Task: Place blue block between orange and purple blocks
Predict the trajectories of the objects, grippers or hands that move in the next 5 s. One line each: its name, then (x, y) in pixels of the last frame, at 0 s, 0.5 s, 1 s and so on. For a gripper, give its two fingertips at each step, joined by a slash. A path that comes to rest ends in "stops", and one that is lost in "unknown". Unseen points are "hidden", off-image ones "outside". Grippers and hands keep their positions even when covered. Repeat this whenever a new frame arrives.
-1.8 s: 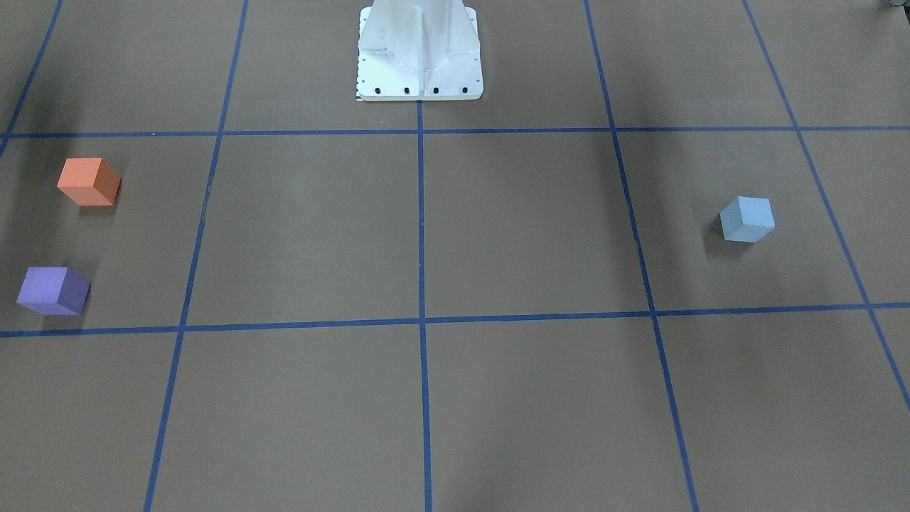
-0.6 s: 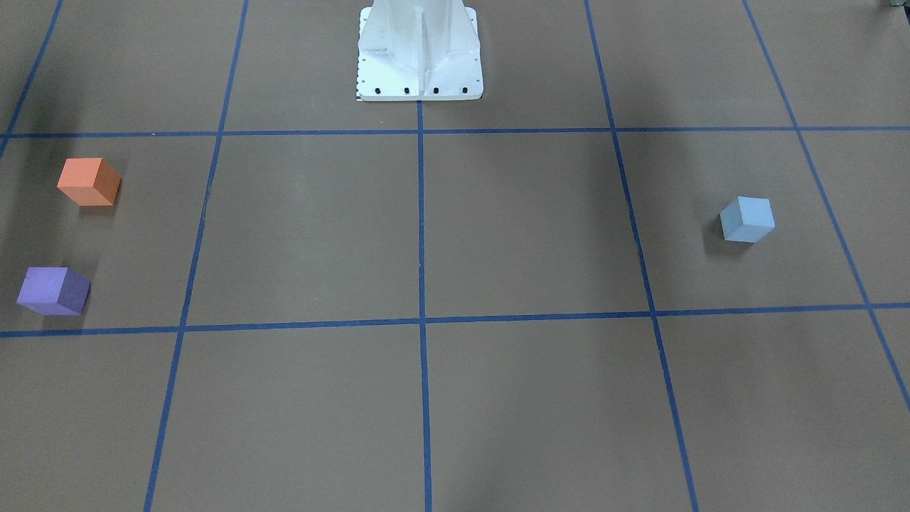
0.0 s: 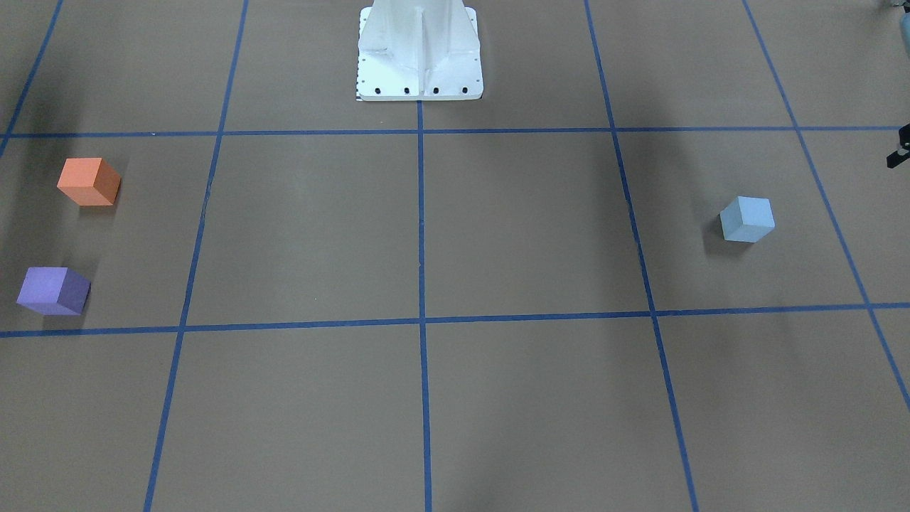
light blue block: (746, 219) (746, 219) (746, 219) (746, 219) (746, 219) (716, 219) (623, 217) (529, 217) (421, 228) stops
robot's left gripper: outside/(891, 165) (861, 208)/(814, 191) (805, 228)/(762, 215) (775, 229)/(733, 219) (762, 229)/(720, 222) (749, 226)/(718, 222) (702, 218)/(673, 216) (537, 220)/(509, 221) (437, 230)/(408, 231) (441, 236)/(396, 237) (481, 225)/(429, 223)

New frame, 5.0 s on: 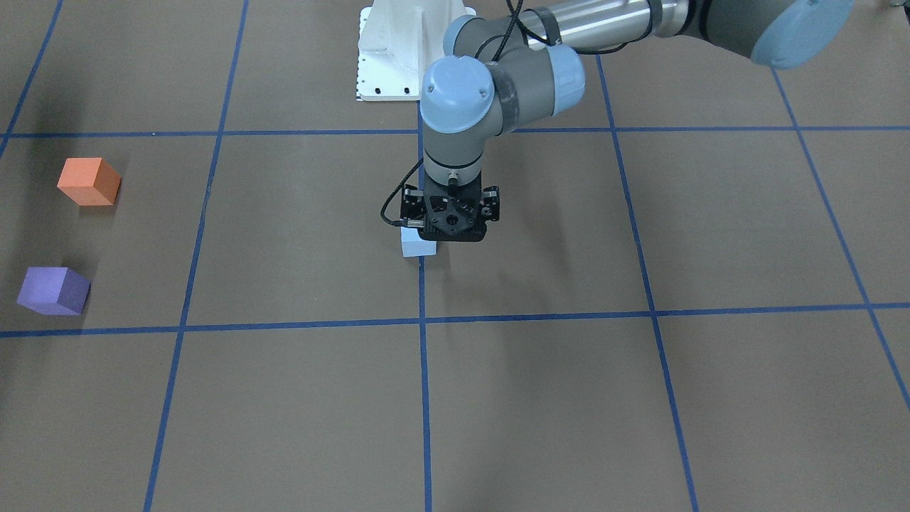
light blue block: (418, 233) (418, 233) (418, 233) (418, 233) (418, 233) (418, 233) (418, 233) (418, 233) (416, 234) (333, 229) (202, 225)
robot's left gripper: (472, 227)/(421, 225) (644, 207)/(587, 198) (856, 201)/(791, 182) outside outside outside outside outside outside outside outside
robot's right gripper: outside (44, 209)/outside (194, 204)/(138, 220) (335, 194)/(277, 204) (431, 200)/(377, 205) (442, 214)/(392, 218) (436, 222)/(387, 227) (438, 231)/(392, 235) (434, 233)/(402, 236) (376, 224)/(344, 229) (216, 216)/(179, 224)

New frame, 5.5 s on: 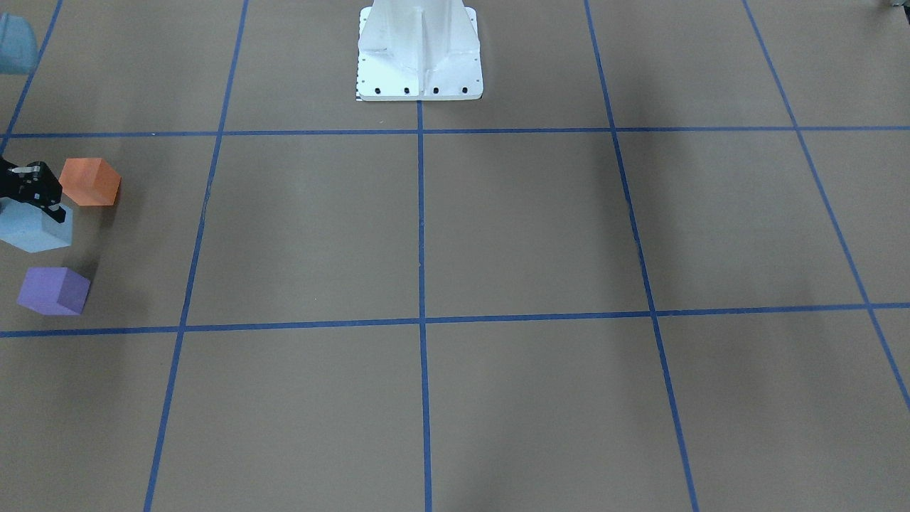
light blue block: (34, 226) (48, 224) (58, 228) (68, 236) stops
robot's right gripper: (63, 218)/(26, 225) (62, 219)/(30, 221) (85, 227)/(53, 229) (96, 230)/(53, 232) (84, 219)/(32, 224) outside outside outside stops

